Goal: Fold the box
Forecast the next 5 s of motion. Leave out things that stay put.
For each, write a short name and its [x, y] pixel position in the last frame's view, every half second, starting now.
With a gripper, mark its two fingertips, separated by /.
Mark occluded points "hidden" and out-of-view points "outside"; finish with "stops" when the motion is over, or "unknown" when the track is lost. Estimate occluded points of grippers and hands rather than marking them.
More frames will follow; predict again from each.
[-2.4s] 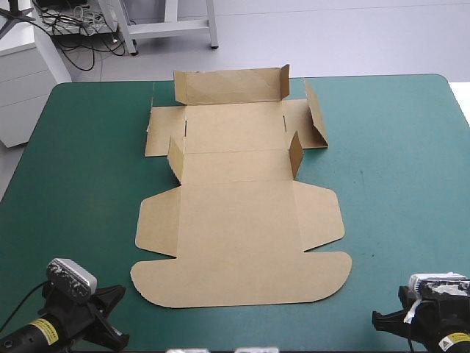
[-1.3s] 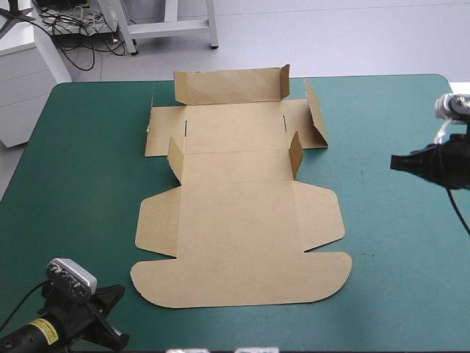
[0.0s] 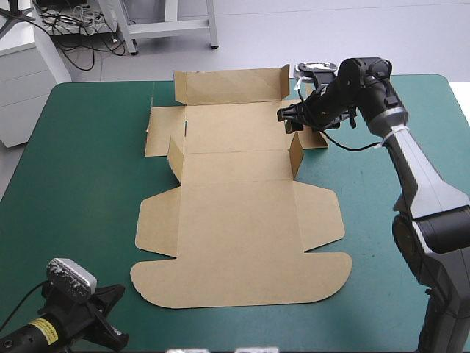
brown cardboard box: [240, 196] [240, 196] [240, 196] [232, 208] [225, 220] [219, 229] stops
left gripper: [122, 287]/[125, 290] [122, 287]/[125, 290] [122, 287]/[125, 290] [122, 287]/[125, 291] [123, 287]/[126, 291] [123, 288]/[126, 291] [123, 288]/[126, 292] [123, 288]/[126, 292] [121, 283]/[124, 287] [117, 274]/[120, 278] [113, 265]/[116, 269]
right gripper: [289, 131]/[324, 129] [287, 152]/[310, 150] [292, 158]/[297, 158] [269, 157]/[273, 155] [247, 156]/[249, 152] [239, 149]/[242, 143] [271, 124]/[282, 114] [304, 100]/[322, 85] [344, 126]/[368, 113] [389, 183]/[419, 176] [433, 240]/[469, 238]

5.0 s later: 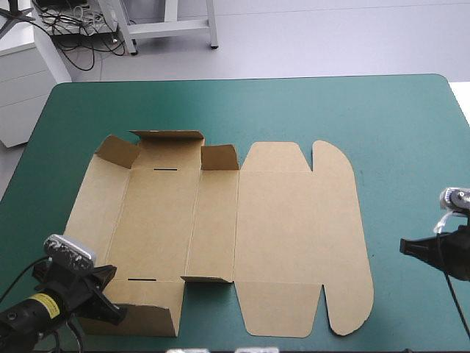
brown cardboard box: [219, 232] [219, 232] [219, 232] [219, 232] [219, 232] [219, 232] [220, 232] [220, 232] [222, 232] [235, 225] [249, 222]
left gripper: [113, 265]/[116, 269] [76, 228]/[79, 233] [40, 190]/[42, 196] [19, 170]/[20, 176] [37, 182]/[38, 189] [73, 214]/[71, 221] [92, 227]/[89, 234] [107, 237]/[103, 242] [105, 238]/[101, 246] [140, 182]/[140, 188] [175, 145]/[177, 150]
right gripper: [433, 240]/[469, 238] [429, 247]/[465, 246] [424, 254]/[462, 253] [422, 258]/[460, 257] [422, 258]/[460, 257] [422, 258]/[460, 257] [422, 258]/[460, 257] [422, 258]/[460, 257] [422, 258]/[460, 257] [420, 258]/[459, 257] [418, 257]/[456, 257]

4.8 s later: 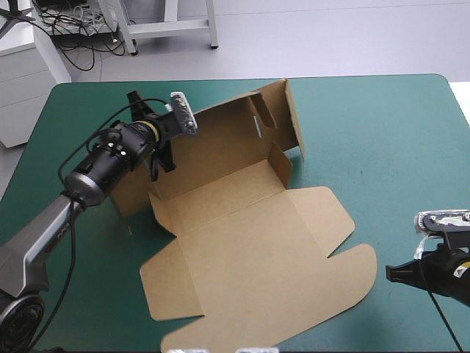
brown cardboard box: [244, 221] [258, 223] [272, 226] [280, 227] [280, 228] [280, 228] [280, 228] [278, 228] [273, 229] [268, 230] [266, 230]
left gripper: [163, 145]/[166, 150] [195, 145]/[197, 150] [227, 144]/[227, 150] [246, 145]/[246, 151] [245, 147]/[245, 153] [245, 147]/[245, 153] [245, 147]/[245, 153] [244, 147]/[244, 153] [243, 146]/[243, 152] stops
right gripper: [419, 257]/[457, 257] [417, 257]/[452, 256] [414, 257]/[447, 256] [407, 255]/[433, 253] [394, 248]/[403, 246] [382, 231]/[387, 229] [388, 162]/[394, 161] [391, 123]/[396, 122] [384, 139]/[389, 138] [377, 154]/[382, 153] [375, 154]/[380, 154]

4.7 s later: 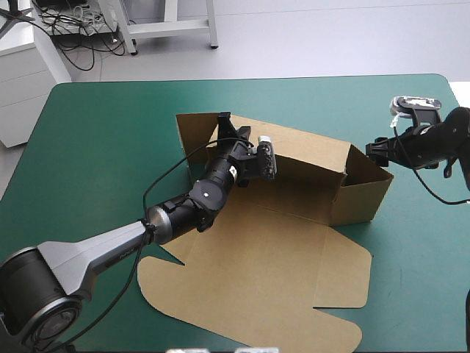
left gripper: [242, 145]/[242, 151] [242, 142]/[242, 147] [242, 138]/[242, 144] stops
right gripper: [375, 160]/[380, 160] [375, 150]/[380, 150] [375, 140]/[380, 139] [371, 137]/[377, 136] [361, 139]/[365, 136] [355, 165]/[358, 162] [349, 184]/[352, 180] [343, 185]/[346, 180] [331, 183]/[334, 178] [324, 180]/[327, 176] [322, 177]/[328, 172]

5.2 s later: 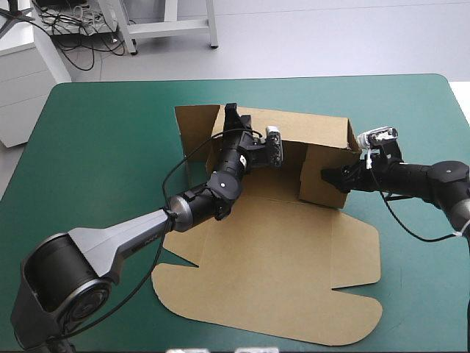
brown cardboard box: [268, 222] [274, 216] [275, 212] [272, 213] [270, 216] [271, 222] [274, 235] [277, 245] [279, 239] [281, 234] [283, 230]
left gripper: [242, 135]/[242, 140] [237, 132]/[238, 138] [234, 130]/[235, 136] [237, 129]/[239, 142] [266, 127]/[265, 171] [245, 121]/[249, 169] [140, 114]/[168, 140] [56, 112]/[100, 121] [50, 127]/[80, 138] [45, 141]/[60, 155] [41, 155]/[45, 170]
right gripper: [322, 175]/[330, 169] [322, 161]/[339, 155] [322, 154]/[332, 150] [322, 154]/[328, 152] [322, 155]/[328, 153] [324, 159]/[330, 157] [330, 168]/[336, 167] [335, 171]/[343, 169] [335, 148]/[351, 146] [335, 125]/[360, 123] [332, 115]/[363, 112]

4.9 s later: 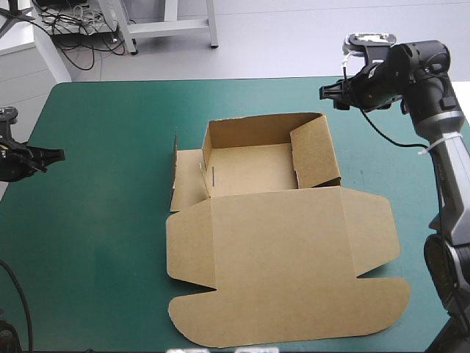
brown cardboard box: [283, 230] [283, 230] [282, 231] [278, 229] [274, 209] [273, 191] [269, 197] [264, 210] [254, 220] [245, 225] [237, 230]
left gripper: [40, 153]/[45, 168] [44, 161]/[47, 175] [49, 177]/[53, 189] [60, 184]/[62, 192] [83, 179]/[84, 185] [117, 149]/[118, 155] [139, 143]/[140, 149] [156, 147]/[156, 153] [173, 153]/[173, 159] [183, 158]/[183, 165] [179, 170]/[178, 177]
right gripper: [336, 107]/[366, 105] [319, 141]/[349, 138] [316, 157]/[334, 155] [320, 158]/[328, 157] [326, 136]/[332, 135] [339, 115]/[345, 114] [336, 121]/[342, 120] [326, 136]/[332, 135] [306, 146]/[312, 145] [292, 150]/[298, 149] [282, 153]/[287, 151]

